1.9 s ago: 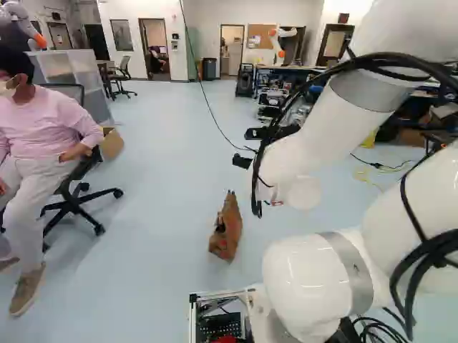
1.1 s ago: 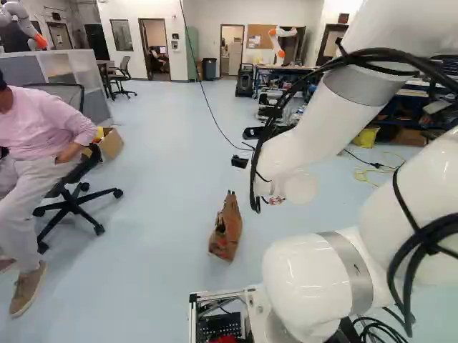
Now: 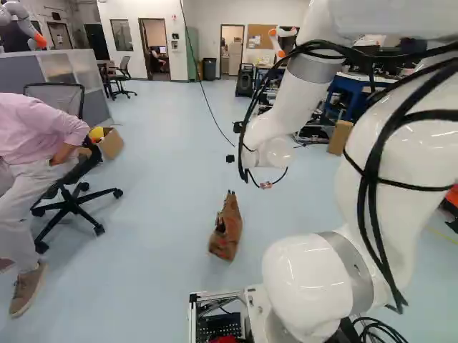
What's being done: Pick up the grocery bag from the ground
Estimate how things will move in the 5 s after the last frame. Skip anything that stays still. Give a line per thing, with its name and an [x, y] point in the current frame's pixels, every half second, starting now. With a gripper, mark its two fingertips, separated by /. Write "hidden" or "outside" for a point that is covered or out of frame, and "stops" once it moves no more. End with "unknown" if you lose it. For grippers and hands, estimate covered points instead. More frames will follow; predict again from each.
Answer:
black two-finger gripper: [228, 159]/[270, 160] [227, 156]/[263, 157] [230, 158]/[259, 159] [231, 159]/[257, 166] [231, 162]/[254, 172] [230, 171]/[253, 180] [228, 182]/[251, 189] [223, 189]/[245, 195] [218, 196]/[240, 202] [217, 201]/[239, 207] [217, 207]/[238, 212]

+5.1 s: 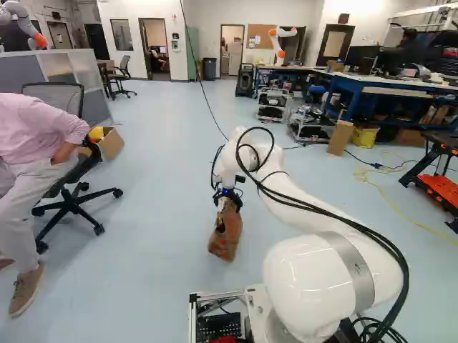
brown paper grocery bag: [227, 229] [227, 230] [226, 230] [226, 229] [223, 219] [225, 209] [223, 195] [226, 182] [226, 176] [227, 170] [228, 165]
black two-finger gripper: [217, 207]/[238, 212] [223, 210]/[231, 212] [225, 210]/[228, 211] [225, 209]/[228, 210] [226, 201]/[229, 202] [225, 192]/[228, 193] [225, 179]/[228, 180] [225, 166]/[228, 167] [226, 158]/[229, 159] [228, 150]/[231, 150] [230, 142]/[233, 143]

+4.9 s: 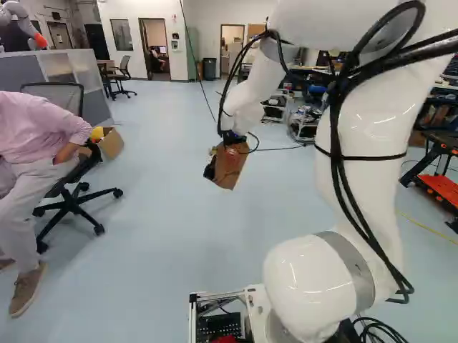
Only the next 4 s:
brown paper grocery bag: [228, 165] [228, 164] [230, 164] [233, 166] [236, 168] [239, 170] [242, 172] [244, 174] [245, 175]
black two-finger gripper: [230, 143]/[233, 144] [231, 140]/[233, 141] [233, 139]/[236, 140] [237, 140]/[240, 141] [241, 141]/[244, 142] [246, 144]/[249, 144] [251, 148]/[254, 148] [256, 152]/[259, 152] [258, 153]/[260, 154]

